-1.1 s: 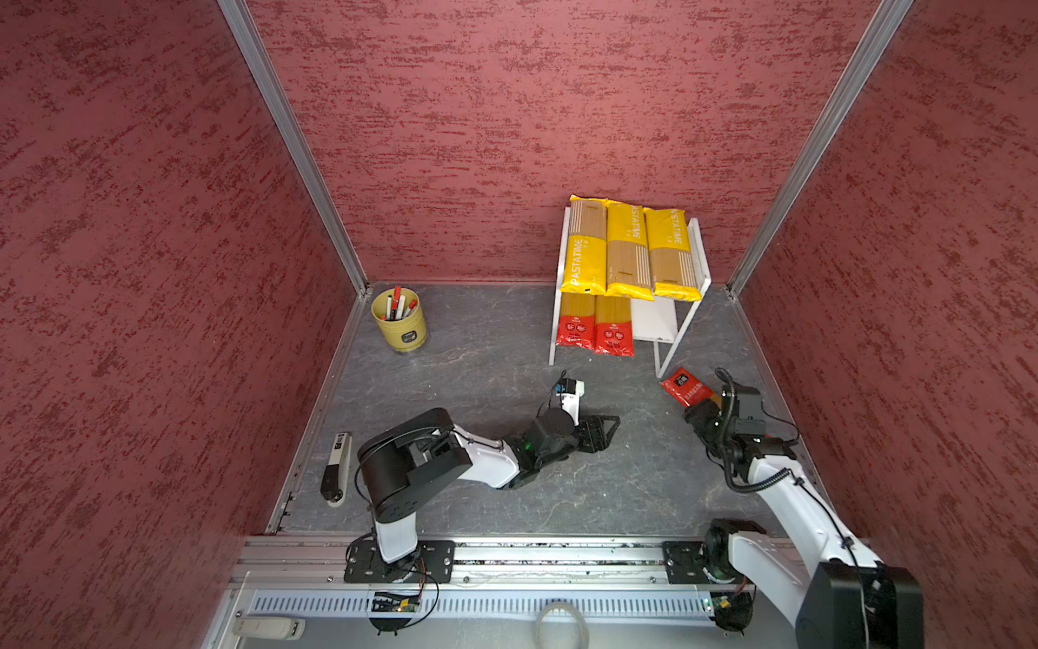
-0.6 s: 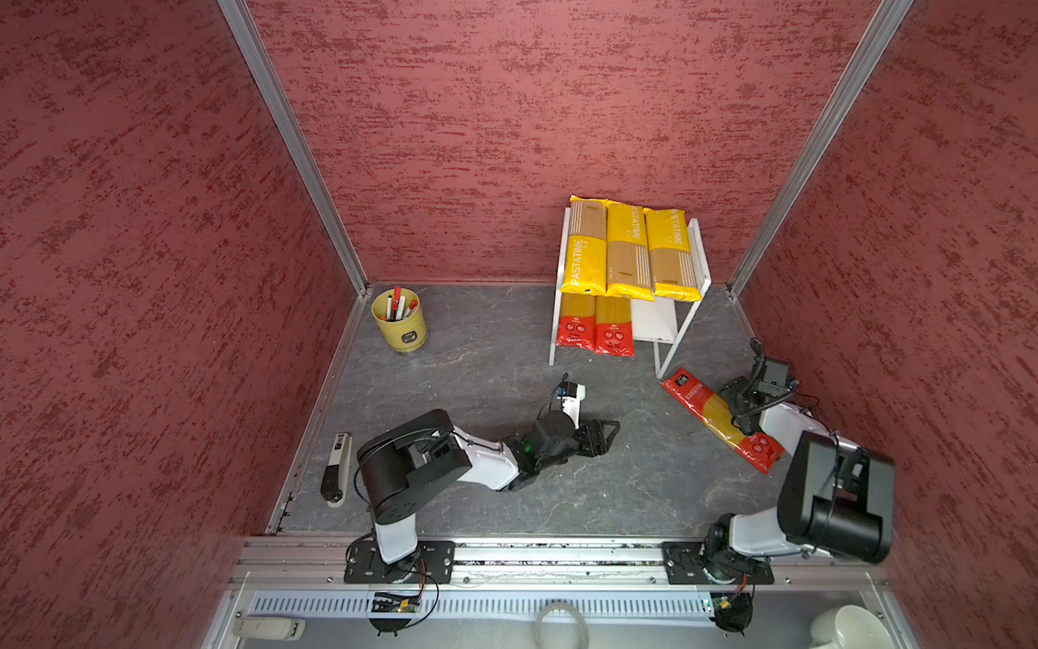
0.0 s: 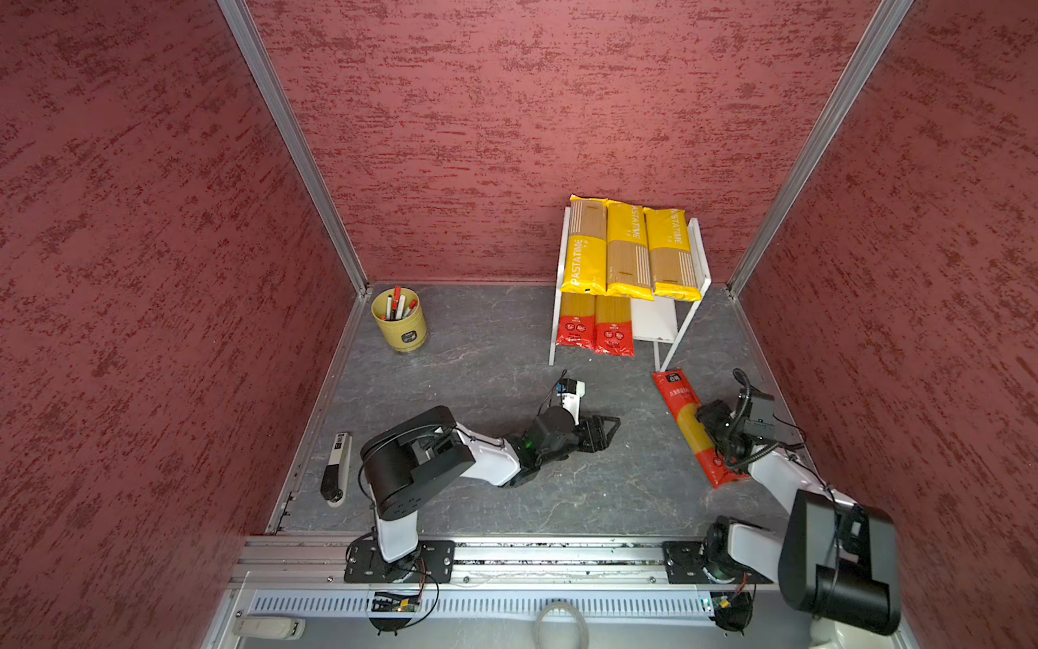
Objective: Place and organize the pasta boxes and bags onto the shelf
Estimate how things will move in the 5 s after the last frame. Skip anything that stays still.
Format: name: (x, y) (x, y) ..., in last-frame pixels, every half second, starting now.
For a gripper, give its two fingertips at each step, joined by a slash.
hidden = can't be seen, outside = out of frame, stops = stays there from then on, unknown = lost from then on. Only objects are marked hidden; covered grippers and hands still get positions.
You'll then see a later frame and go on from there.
red and yellow spaghetti bag: (696, 428) (652, 432) (652, 432) (647, 431) (640, 431) (637, 434) (637, 437) (642, 422) (642, 399) (635, 379) (633, 373)
robot's left gripper: (599, 422)/(619, 423) (599, 421)/(619, 420) (615, 426)/(635, 425) (618, 427)/(637, 426) (611, 431)/(628, 429) (613, 429)/(627, 427) (617, 437)/(625, 436) (607, 429)/(621, 427) (622, 409)/(632, 412) (620, 401)/(629, 403) (630, 395)/(634, 396)
robot's right gripper: (697, 409)/(711, 429) (651, 422)/(669, 440) (660, 417)/(675, 436) (653, 420)/(660, 431) (649, 426)/(651, 430) (649, 422)/(657, 437) (645, 425)/(647, 427) (651, 412)/(652, 413) (644, 377)/(645, 377) (641, 363)/(641, 363) (642, 359)/(642, 359)

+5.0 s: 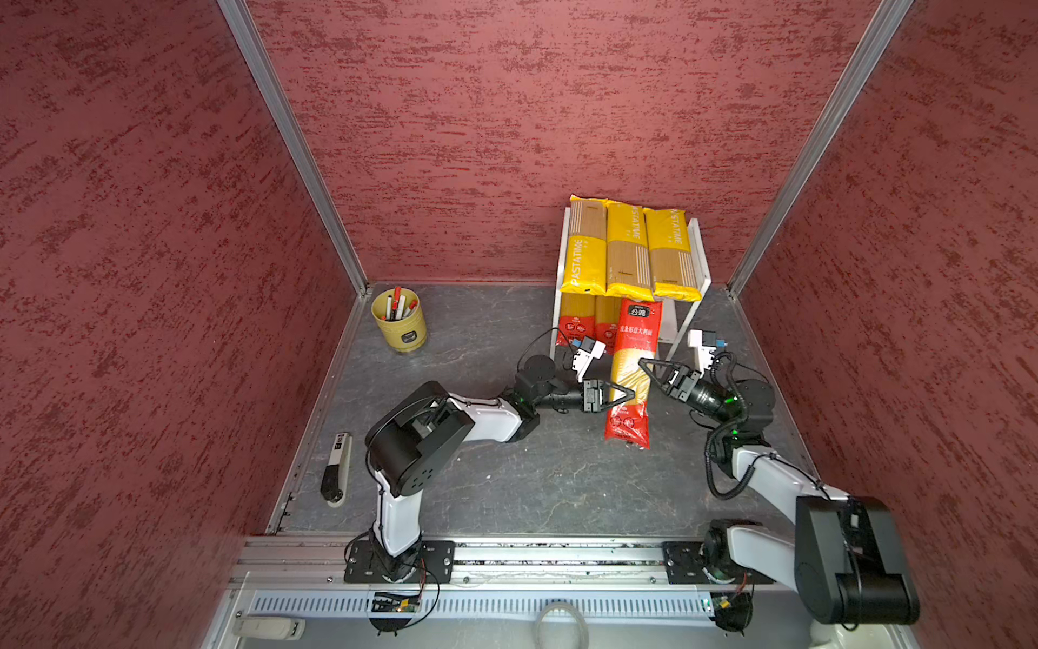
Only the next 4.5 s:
red and yellow spaghetti bag: (633, 373) (629, 373) (634, 344) (642, 336) (652, 324) (651, 314) stops
robot's left gripper: (630, 395)/(634, 396) (628, 391)/(633, 390) (637, 363)/(640, 362) (648, 352)/(651, 350) (637, 343)/(650, 333) (608, 354)/(624, 346) (561, 369)/(583, 368) (436, 358)/(472, 358) (397, 371)/(435, 366) (406, 364)/(443, 361)
robot's right gripper: (642, 359)/(642, 359) (651, 357)/(654, 362) (649, 391)/(655, 401) (652, 380)/(651, 388) (660, 364)/(660, 366) (657, 340)/(657, 341) (651, 356)/(656, 370) (710, 357)/(734, 373) (704, 372)/(735, 385) (698, 365)/(736, 378)

